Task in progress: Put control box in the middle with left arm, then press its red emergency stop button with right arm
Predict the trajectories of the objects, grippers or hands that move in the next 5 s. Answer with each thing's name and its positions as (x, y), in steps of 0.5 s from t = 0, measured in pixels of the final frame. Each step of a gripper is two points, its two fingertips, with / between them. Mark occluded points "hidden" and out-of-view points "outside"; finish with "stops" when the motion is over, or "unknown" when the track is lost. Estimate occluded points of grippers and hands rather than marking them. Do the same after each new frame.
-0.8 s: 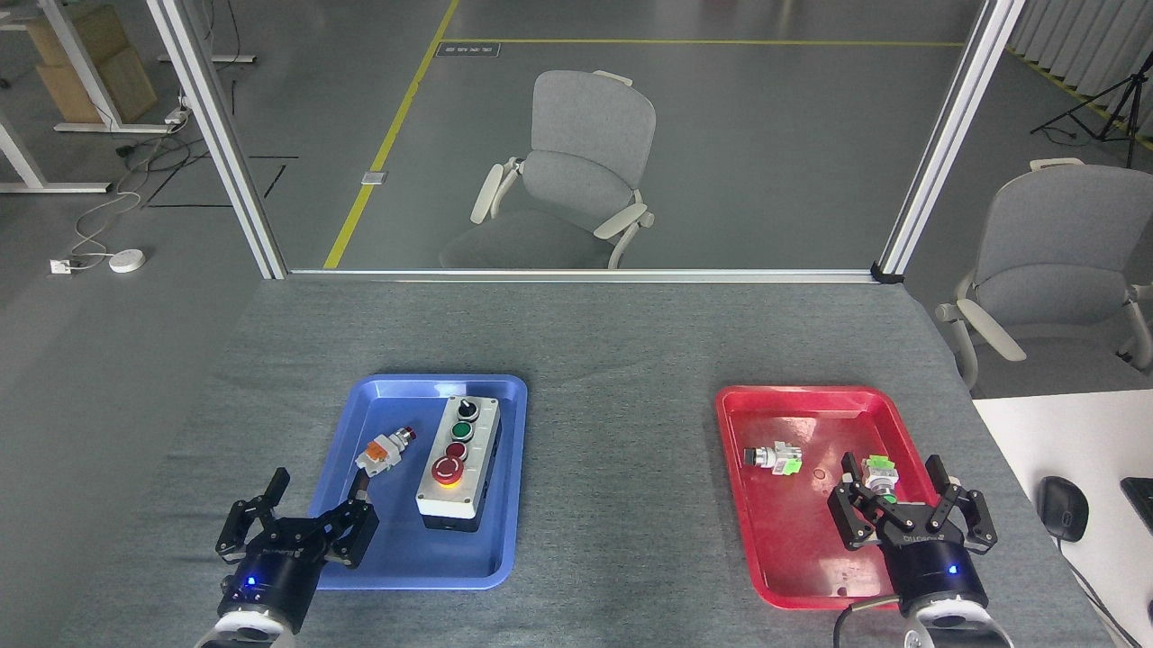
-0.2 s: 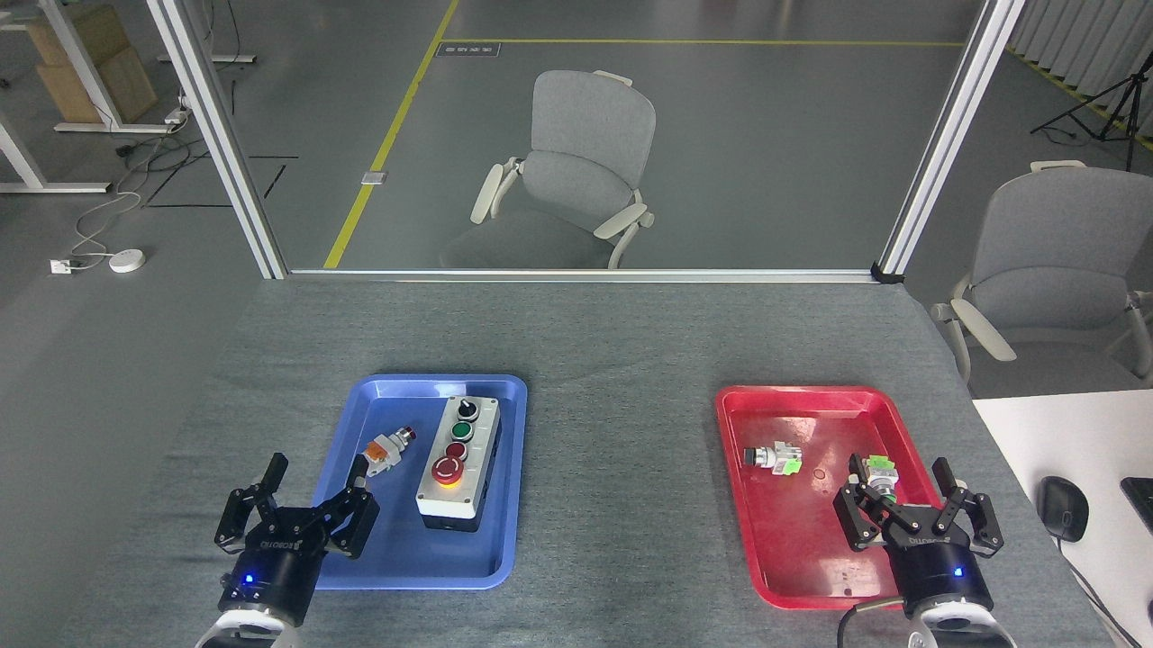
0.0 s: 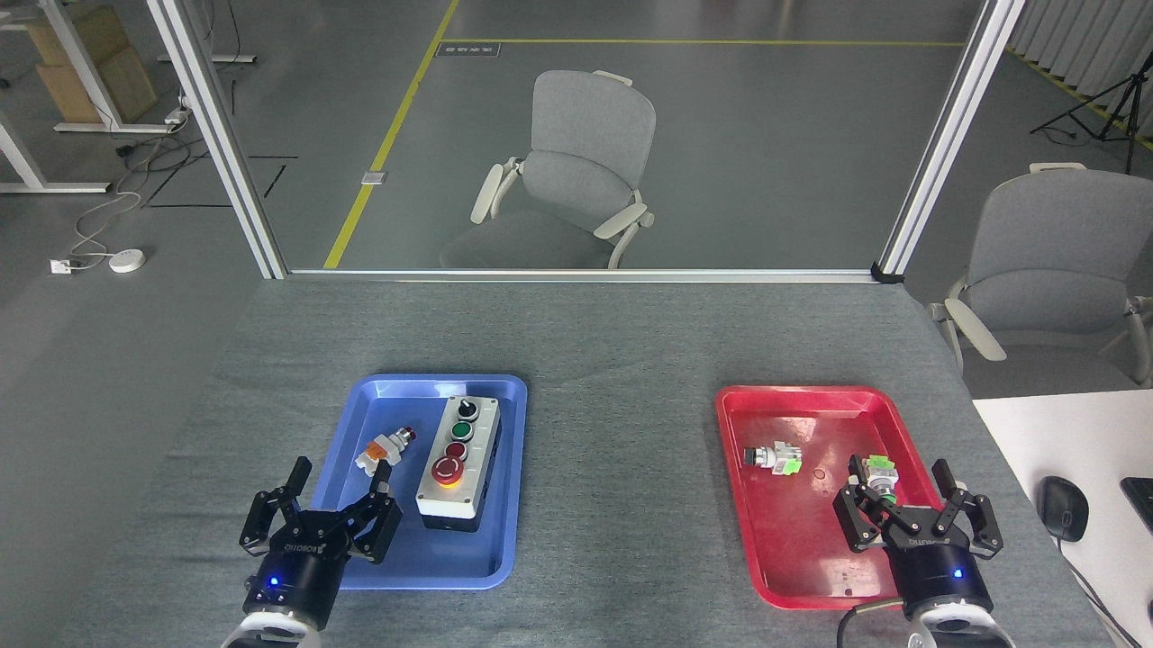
grey control box with buttons: (459, 463) (459, 463) (459, 463) (459, 463) (461, 461) (473, 456) (486, 414) (554, 420) (610, 457) (619, 470) (623, 478)
robot's left gripper: (307, 458)/(379, 459) (369, 486)/(440, 486) (408, 494)/(475, 492) (409, 488)/(475, 486) (420, 488)/(484, 485) (462, 471)/(484, 470) (482, 429)/(482, 429) (566, 432)/(566, 432) (602, 471)/(602, 471) (600, 473)/(628, 485) (583, 470)/(644, 497)

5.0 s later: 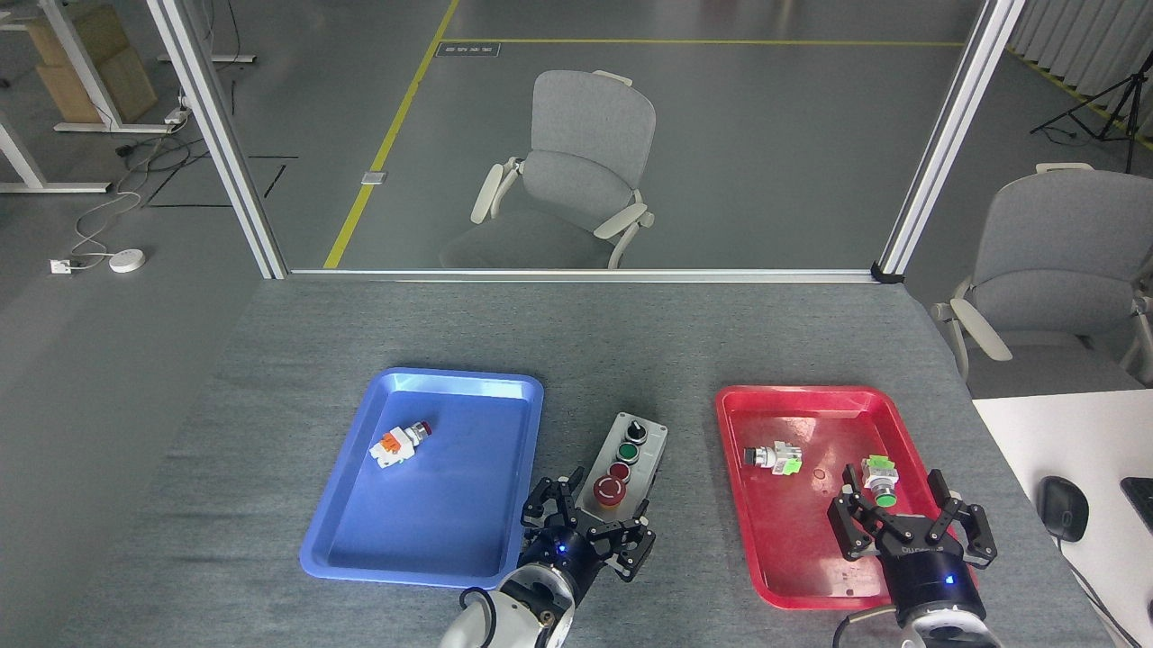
robot's left gripper: (583, 470)/(644, 498) (570, 513)/(637, 544) (414, 458)/(487, 472) (315, 423)/(387, 415) (310, 399)/(382, 390) (320, 399)/(390, 394) (338, 438)/(406, 430) stops
robot's right gripper: (926, 469)/(849, 467) (891, 463)/(835, 464) (769, 464)/(769, 464) (677, 470)/(677, 470) (613, 473)/(613, 473) (608, 486)/(608, 486) (618, 474)/(618, 474) (767, 446)/(704, 452) (907, 448)/(832, 449) (941, 457)/(863, 456) (933, 460)/(855, 456)

